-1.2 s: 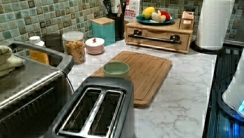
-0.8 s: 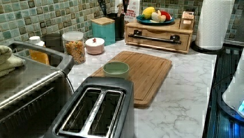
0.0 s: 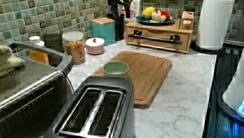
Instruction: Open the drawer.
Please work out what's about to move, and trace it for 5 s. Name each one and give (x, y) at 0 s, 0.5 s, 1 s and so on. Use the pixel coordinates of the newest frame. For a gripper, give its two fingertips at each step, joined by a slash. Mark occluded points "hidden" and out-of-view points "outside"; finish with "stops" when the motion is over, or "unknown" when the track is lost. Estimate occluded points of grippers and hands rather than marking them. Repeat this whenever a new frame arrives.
wooden drawer with dark metal handle: (157, 39) (157, 39) (157, 39) (157, 39) (157, 39) (157, 39) (157, 39) (157, 39) (156, 40) (153, 43) (150, 46)
black robot gripper: (116, 19)/(128, 17) (128, 24)/(136, 17) (136, 26)/(143, 18) (142, 28)/(148, 20) (148, 34)/(153, 25) (149, 40)/(154, 31) (148, 46)/(153, 36) (147, 51)/(152, 41) (145, 57)/(150, 45) (140, 62)/(146, 50) (135, 67)/(141, 55)

